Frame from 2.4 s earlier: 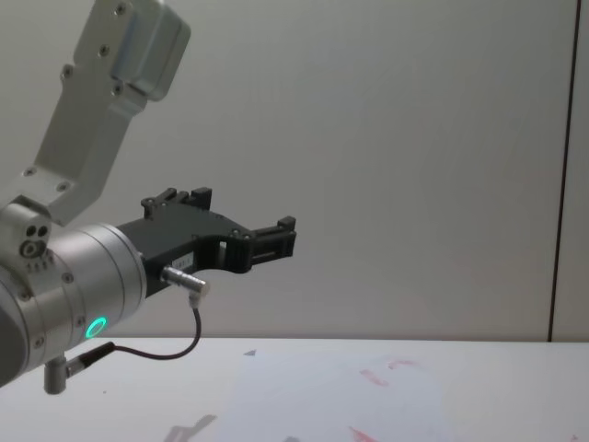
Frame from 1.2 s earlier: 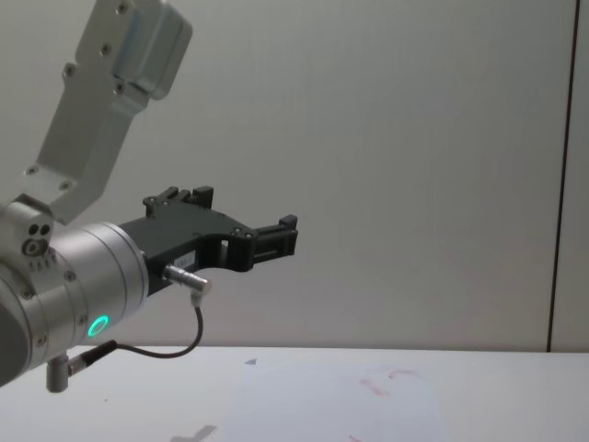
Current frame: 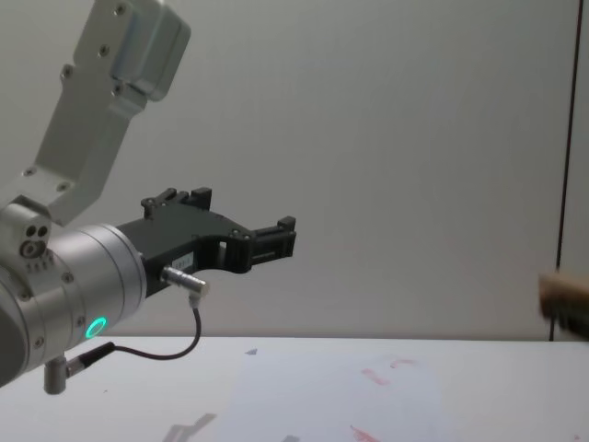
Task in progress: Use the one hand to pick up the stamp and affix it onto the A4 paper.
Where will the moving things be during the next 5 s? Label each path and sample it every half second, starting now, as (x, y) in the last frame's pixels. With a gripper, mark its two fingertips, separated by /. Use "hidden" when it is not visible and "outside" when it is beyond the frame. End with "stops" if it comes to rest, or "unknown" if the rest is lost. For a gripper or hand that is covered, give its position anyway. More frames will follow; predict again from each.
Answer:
wooden stamp: (567, 296) (513, 254) (427, 302) hidden hidden hidden hidden (337, 355) (410, 299) (499, 318) (556, 355)
right gripper: (547, 308)/(573, 295) (487, 263)/(515, 251) (404, 311)/(433, 298) (365, 366)/(394, 358) (327, 420)/(356, 418) (310, 440)/(340, 440) (309, 440)/(340, 440) (315, 368)/(343, 353) (385, 310)/(414, 296) (474, 331)/(504, 316) (536, 370)/(565, 356)

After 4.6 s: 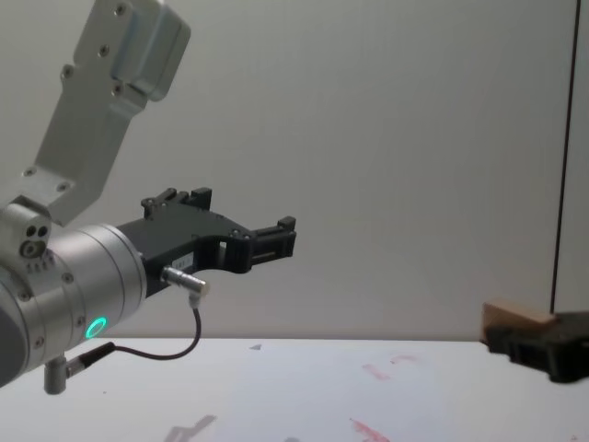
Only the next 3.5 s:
wooden stamp: (517, 325) (566, 363) (580, 399) (583, 422) (580, 432) (578, 437) stops
right gripper: (492, 338)/(522, 323) (547, 378)/(576, 364) (575, 417)/(587, 402) outside outside outside outside (532, 440)/(587, 413)

